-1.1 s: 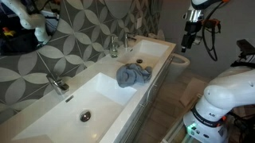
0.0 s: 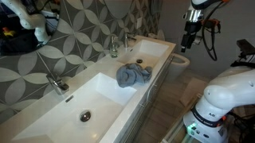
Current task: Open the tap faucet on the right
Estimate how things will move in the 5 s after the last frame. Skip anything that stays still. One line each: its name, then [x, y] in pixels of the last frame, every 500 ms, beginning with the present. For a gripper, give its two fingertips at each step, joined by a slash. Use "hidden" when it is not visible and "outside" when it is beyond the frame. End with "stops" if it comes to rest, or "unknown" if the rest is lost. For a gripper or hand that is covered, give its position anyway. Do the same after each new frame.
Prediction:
gripper: [189, 49]/[183, 52] [175, 48]/[169, 48] [158, 44]/[150, 39] [149, 40]/[142, 33] [149, 40]/[142, 33] [142, 39]/[136, 32] [139, 38]/[134, 31] [139, 35]/[135, 27] [136, 37]/[132, 29] [134, 36]/[130, 27] [133, 34]/[130, 25]

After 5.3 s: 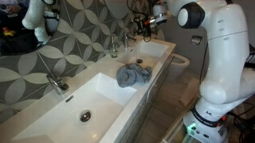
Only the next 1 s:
gripper: [133, 33]/[130, 24] [137, 35]/[133, 27] [143, 33]/[137, 27]

